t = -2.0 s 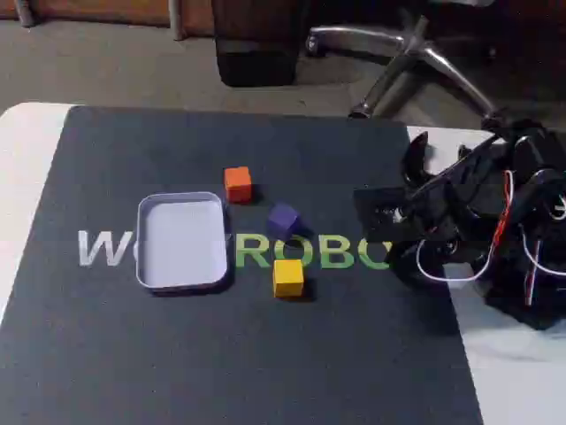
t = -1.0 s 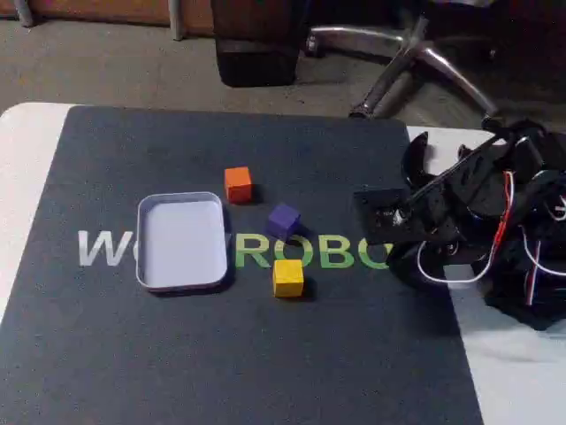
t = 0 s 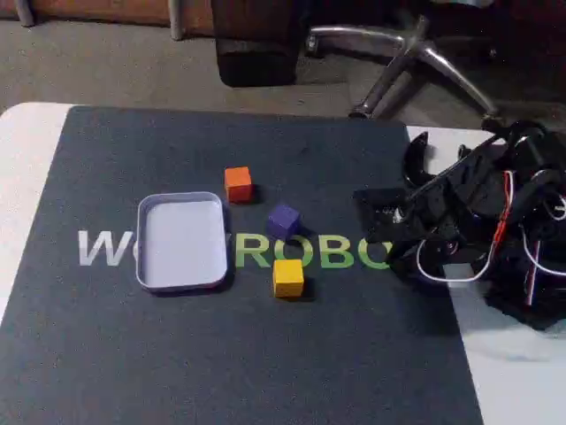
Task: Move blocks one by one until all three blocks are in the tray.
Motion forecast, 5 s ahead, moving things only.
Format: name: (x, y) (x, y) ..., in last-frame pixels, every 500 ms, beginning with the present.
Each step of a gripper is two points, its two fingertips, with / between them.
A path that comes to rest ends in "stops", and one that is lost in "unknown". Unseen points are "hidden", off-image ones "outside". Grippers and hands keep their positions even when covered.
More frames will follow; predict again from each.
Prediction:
yellow cube: (288, 278) (288, 278) (288, 278) (288, 278) (288, 278) (288, 278) (288, 278) (288, 278) (288, 278) (275, 271) (259, 262)
gripper: (391, 267)/(391, 268) (378, 253)/(378, 254) (371, 241)/(371, 242) (401, 209)/(401, 210) (396, 197)/(396, 198) (335, 224)/(336, 226) (297, 244)/(300, 264) (295, 247)/(301, 283) (291, 255)/(299, 291) (289, 264)/(294, 288) (281, 266)/(284, 286)

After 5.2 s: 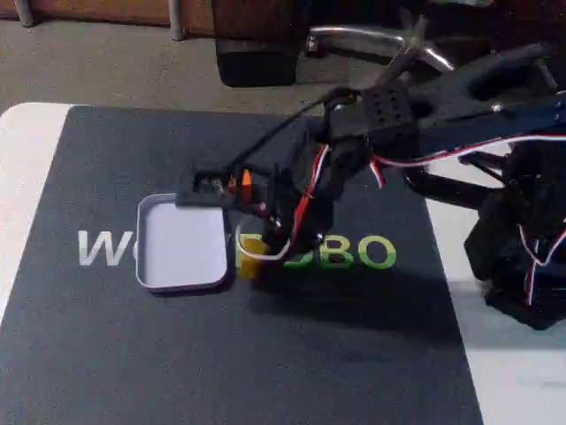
yellow cube: (253, 259) (208, 237) (188, 242) (189, 247) (189, 264) stops
gripper: (259, 255)/(259, 275) (208, 233)/(199, 250) (197, 240)/(188, 257) (197, 238)/(181, 266) (217, 196)/(198, 231) (285, 172)/(272, 207) (293, 175)/(281, 210) (297, 184)/(289, 221) (291, 195)/(284, 237) (291, 203)/(285, 246) (288, 214)/(282, 257)

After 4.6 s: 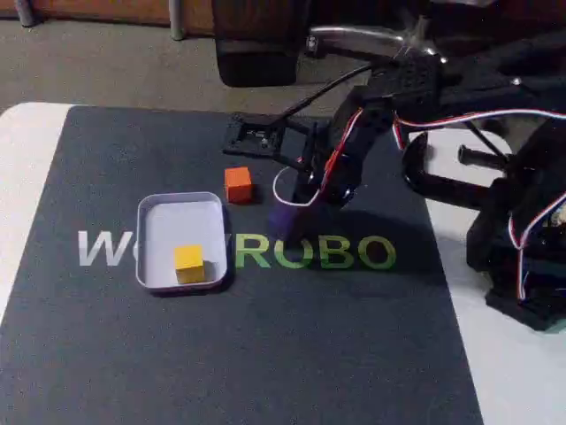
purple cube: (284, 221) (284, 221) (284, 221) (284, 221) (237, 214) (214, 210) (209, 209) (171, 229) (159, 236) stops
gripper: (291, 207)/(285, 250) (286, 215)/(280, 258) (274, 215)/(265, 255) (273, 215)/(269, 232) (238, 207)/(231, 224) (196, 193)/(183, 207) (202, 195)/(191, 210) (202, 198)/(184, 229) (220, 179)/(197, 212) (241, 161)/(218, 192) (242, 164)/(218, 194)

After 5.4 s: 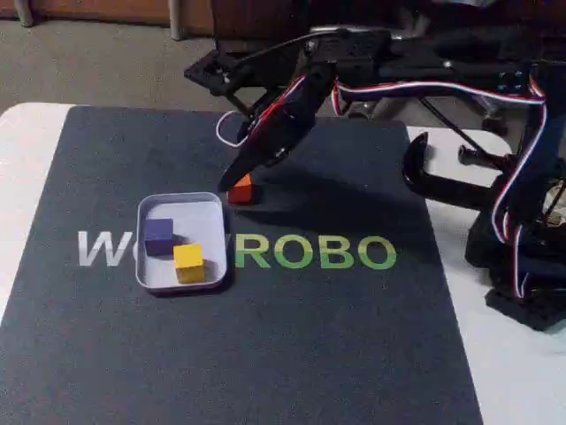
orange cube: (238, 184) (238, 184) (239, 182) (242, 179) (233, 185) (221, 189) (207, 189) (196, 214) (192, 228) stops
gripper: (242, 163)/(218, 191) (245, 167)/(222, 196) (245, 172)/(227, 195) (240, 174)/(228, 190) (238, 177)/(229, 190) (214, 181)/(204, 195) (208, 184)/(197, 199) (194, 195)/(183, 210) (195, 197)/(173, 230) (198, 185)/(169, 225) (205, 158)/(180, 195)

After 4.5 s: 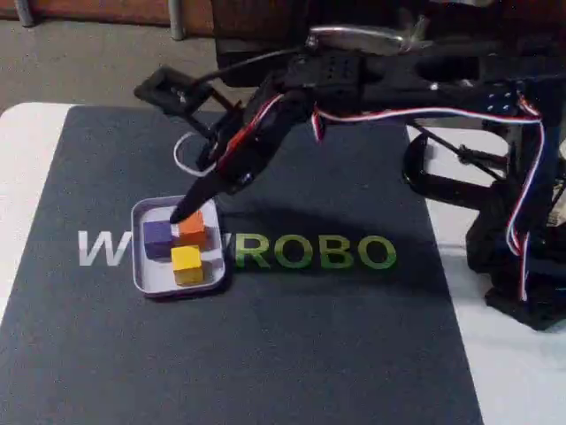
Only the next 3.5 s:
gripper: (198, 185)/(169, 225) (205, 158)/(180, 195) (309, 163)/(306, 188) (373, 216)/(373, 217) (377, 243)/(377, 244) (389, 267)/(389, 267) stops

